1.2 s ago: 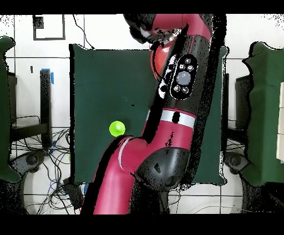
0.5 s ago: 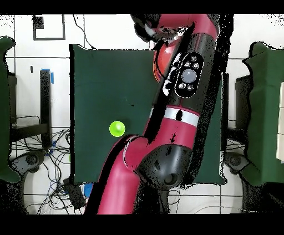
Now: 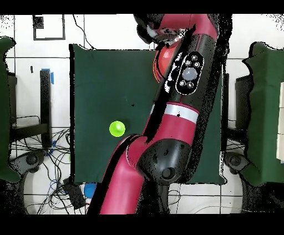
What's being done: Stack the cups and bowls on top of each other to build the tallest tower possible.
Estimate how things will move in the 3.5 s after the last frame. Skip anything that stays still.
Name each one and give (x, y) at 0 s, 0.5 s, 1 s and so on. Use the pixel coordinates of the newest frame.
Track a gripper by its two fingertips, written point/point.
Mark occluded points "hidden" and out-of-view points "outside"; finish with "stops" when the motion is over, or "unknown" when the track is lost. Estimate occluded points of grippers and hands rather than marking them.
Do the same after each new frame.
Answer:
gripper: (173, 43)/(173, 43) (173, 42)/(173, 42) (174, 37)/(176, 41) (174, 34)/(179, 42) (173, 32)/(178, 40) (174, 28)/(179, 37) (170, 19)/(176, 28) (160, 23)/(165, 33)

